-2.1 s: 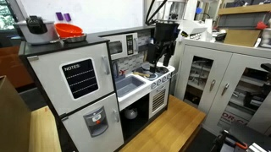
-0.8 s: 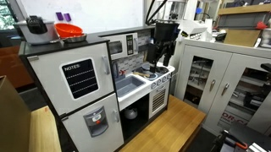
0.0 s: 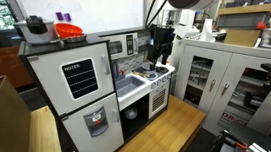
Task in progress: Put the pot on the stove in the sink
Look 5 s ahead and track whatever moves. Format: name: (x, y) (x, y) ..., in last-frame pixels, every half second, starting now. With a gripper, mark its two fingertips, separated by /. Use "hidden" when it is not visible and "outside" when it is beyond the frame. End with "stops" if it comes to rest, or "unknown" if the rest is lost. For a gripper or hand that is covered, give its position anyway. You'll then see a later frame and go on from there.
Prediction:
gripper: (162, 64)/(152, 69) (151, 60)/(142, 65) (152, 57)/(142, 61) (153, 57)/(143, 60) (151, 55)/(141, 56) (155, 50)/(146, 51) (163, 56)/(156, 58) (162, 55)/(156, 58) (152, 60)/(146, 64) (147, 63)/(141, 68) (152, 64)/(146, 69)

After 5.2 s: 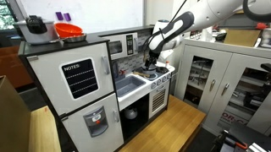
gripper: (153, 64)/(148, 69) (152, 64)/(149, 70) (155, 65)/(154, 71) (150, 68)/(151, 73) (148, 69)/(148, 75) (146, 65)/(147, 71) (149, 66)/(150, 72) (150, 69)/(150, 74) (150, 70)/(149, 72) (149, 69)/(149, 69) (148, 67)/(148, 67)

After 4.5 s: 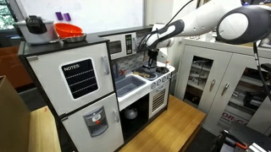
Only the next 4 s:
small gray pot: (149, 66) (147, 66) (142, 73) (141, 74) (139, 75) (132, 81) (129, 85) (126, 88) (126, 88)
gripper: (149, 68)/(149, 69) (148, 67)/(148, 68) (144, 75)/(144, 75) (142, 75)/(142, 76) (138, 78)/(138, 78) (131, 84)/(131, 84) (127, 88)/(127, 89) (127, 84)/(126, 88) (140, 77)/(137, 83)

